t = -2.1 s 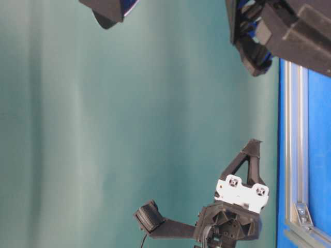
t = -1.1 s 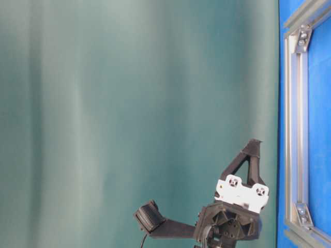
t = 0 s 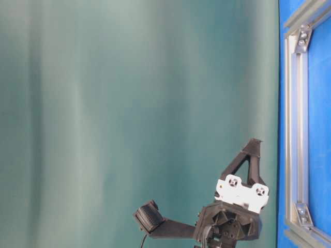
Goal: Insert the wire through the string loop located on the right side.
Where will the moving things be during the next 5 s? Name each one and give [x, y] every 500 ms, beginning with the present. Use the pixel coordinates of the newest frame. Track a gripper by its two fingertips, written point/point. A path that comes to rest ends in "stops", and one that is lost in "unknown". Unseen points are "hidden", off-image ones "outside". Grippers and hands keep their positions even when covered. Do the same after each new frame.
left gripper: [259, 140]/[257, 139] [259, 140]/[257, 139] [259, 140]/[257, 139] [259, 140]/[257, 139] [259, 140]/[257, 139] [259, 139]/[257, 139] [259, 139]/[257, 139] [259, 139]/[257, 138] [268, 136]/[266, 135] [307, 132]/[304, 131] [320, 99]/[316, 98]

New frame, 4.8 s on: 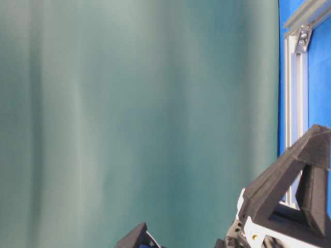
left gripper: [329, 130]/[325, 128] [307, 59]/[304, 59] [300, 3]/[297, 2] outside outside outside outside outside outside outside outside

